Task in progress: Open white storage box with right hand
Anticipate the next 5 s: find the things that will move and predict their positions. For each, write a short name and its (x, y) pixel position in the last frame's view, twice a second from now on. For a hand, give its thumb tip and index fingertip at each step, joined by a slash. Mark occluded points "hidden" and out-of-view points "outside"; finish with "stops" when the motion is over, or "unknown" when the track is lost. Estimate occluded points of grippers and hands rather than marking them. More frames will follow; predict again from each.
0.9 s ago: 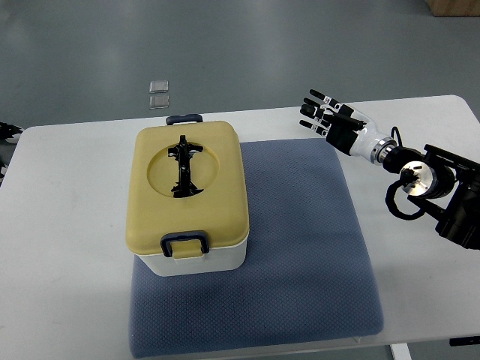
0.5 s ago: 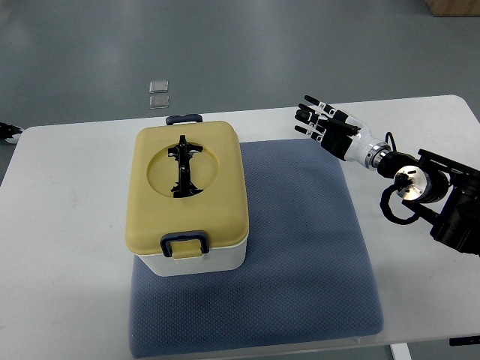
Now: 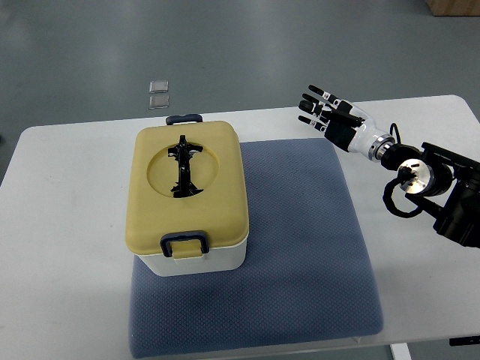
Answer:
yellow lid with black handle: (187, 186) (187, 186) (187, 186) (187, 186) (187, 186) (187, 186) (189, 186) (190, 185) (200, 162) (240, 119) (357, 129)
right robot hand: (301, 106)/(309, 87) (286, 105)/(294, 76) (277, 106)/(264, 44) (256, 120)/(203, 64) (215, 160)/(138, 145) (214, 162)/(140, 155) (208, 159)/(155, 157) (201, 156)/(170, 159) (210, 128)/(192, 133) (258, 82)/(238, 83) (360, 100)/(338, 99)

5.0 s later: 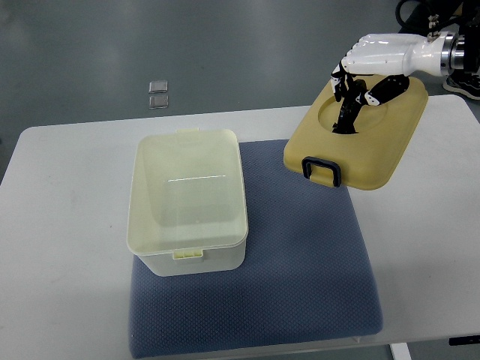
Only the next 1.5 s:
yellow lid with black handle: (357, 128) (346, 153) (334, 178) (325, 197)
right robot hand: (360, 100)/(338, 99) (356, 116)/(323, 100) (352, 131)/(308, 101) (349, 144)/(296, 102)

